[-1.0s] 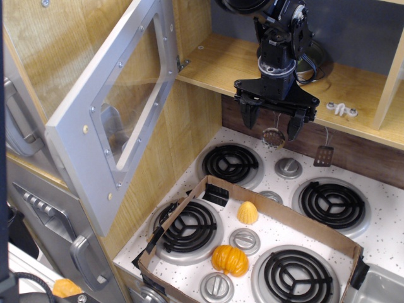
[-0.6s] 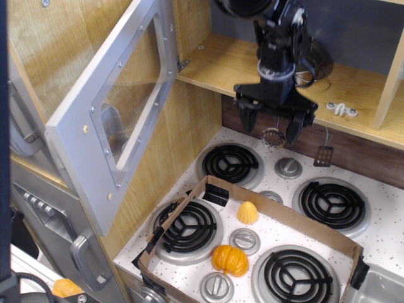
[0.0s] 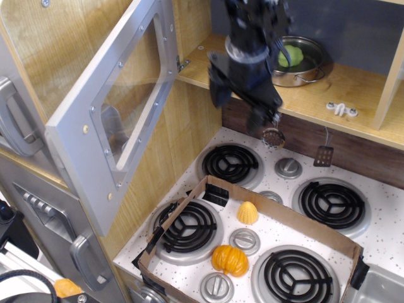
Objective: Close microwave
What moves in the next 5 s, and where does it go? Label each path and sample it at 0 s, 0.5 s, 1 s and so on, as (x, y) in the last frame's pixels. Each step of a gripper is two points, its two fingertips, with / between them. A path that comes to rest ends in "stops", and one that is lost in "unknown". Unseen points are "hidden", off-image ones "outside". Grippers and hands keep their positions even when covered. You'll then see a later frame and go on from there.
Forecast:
gray microwave door with window: (126, 98) (126, 98) (121, 97) (118, 96) (128, 98) (136, 100) (172, 102) (241, 77) (274, 54) (276, 49) (276, 49)
black robot gripper: (218, 107)/(253, 131) (173, 69)/(183, 96) (136, 32)/(134, 56) (101, 11)/(94, 33) (62, 24)/(50, 46) (80, 52)/(72, 76) (143, 71)/(145, 98) (201, 67)/(209, 93) (243, 56)/(256, 80) (248, 55)/(260, 77) (249, 55)/(261, 77)

